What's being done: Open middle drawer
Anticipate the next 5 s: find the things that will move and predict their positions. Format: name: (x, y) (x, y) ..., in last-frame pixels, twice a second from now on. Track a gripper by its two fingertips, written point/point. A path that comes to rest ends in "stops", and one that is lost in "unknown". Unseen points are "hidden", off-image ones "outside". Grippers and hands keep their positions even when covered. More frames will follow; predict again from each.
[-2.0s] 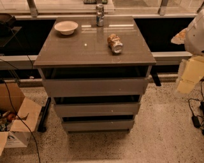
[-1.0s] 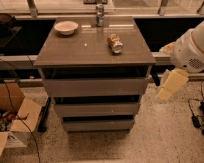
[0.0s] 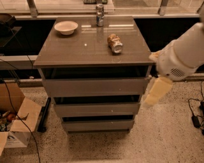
robot gripper: (149, 57)/(145, 106) (138, 73)/(135, 118) (133, 81)/(129, 124) (133, 89)/(129, 127) (130, 95)/(126, 128) (128, 100)/(124, 132) (126, 100)/(121, 131) (123, 101)/(117, 129) (122, 102)/(115, 127) (122, 99)/(115, 122) (120, 99)/(115, 118)

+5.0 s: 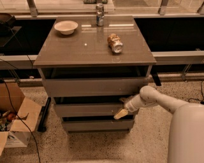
gray drawer: (97, 107) (97, 110) (97, 112) (97, 111) (97, 111) (97, 112) (97, 114) (97, 116) (97, 117) (97, 117) (97, 118)
robot gripper: (120, 99)/(115, 118) (120, 106)/(117, 117) (119, 112)/(118, 117) (119, 108)/(117, 117) (121, 107)/(118, 122) (122, 108)/(120, 125) (121, 115)/(120, 122) (121, 118)/(121, 126) (122, 117)/(122, 131) (124, 115)/(122, 136) (124, 119)/(123, 139)

